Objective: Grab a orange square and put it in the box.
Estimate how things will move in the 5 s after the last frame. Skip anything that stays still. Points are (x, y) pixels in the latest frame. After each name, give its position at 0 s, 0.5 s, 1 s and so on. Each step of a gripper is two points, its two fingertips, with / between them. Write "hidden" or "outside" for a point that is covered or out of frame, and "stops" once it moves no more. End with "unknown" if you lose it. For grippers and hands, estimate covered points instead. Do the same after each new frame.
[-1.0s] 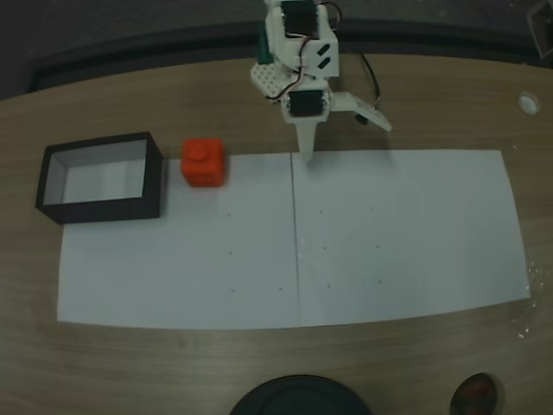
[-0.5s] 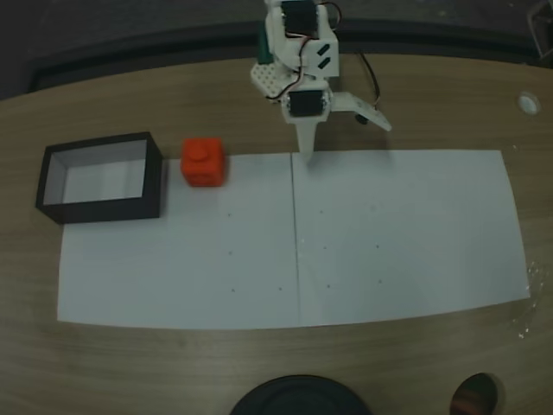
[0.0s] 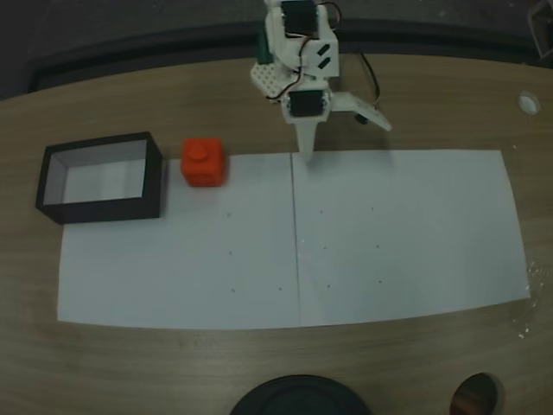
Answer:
orange cube block: (202, 162) (202, 162) (202, 162) (202, 162) (202, 162) (202, 162) (202, 162) (202, 162) (203, 160) (181, 149) (123, 133)
gripper: (312, 176)/(312, 176) (213, 141)/(219, 151) (185, 61)/(190, 93) (191, 113)/(221, 104) (200, 141)/(223, 103) (187, 149)/(212, 111) (195, 159)/(218, 121) (199, 164)/(218, 126) (199, 169)/(207, 148) (194, 165)/(203, 144) (89, 108)/(109, 102)

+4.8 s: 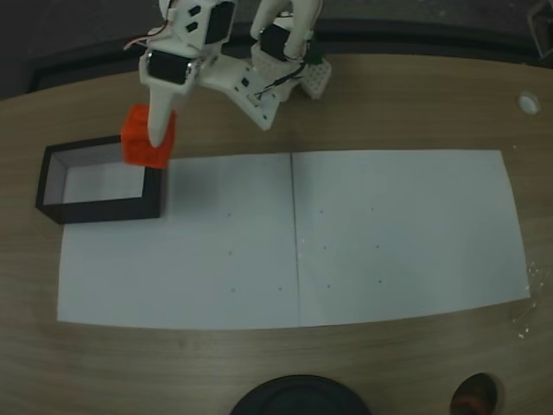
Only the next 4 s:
orange cube block: (148, 136) (86, 129) (95, 165) (110, 177) (116, 182) stops
gripper: (144, 144)/(160, 128) (70, 131)/(92, 122) (78, 171)/(98, 157) (95, 168)/(137, 142) (238, 101)/(239, 101) (305, 11)/(305, 12) outside (305, 131)/(305, 131) (299, 178)/(299, 178)

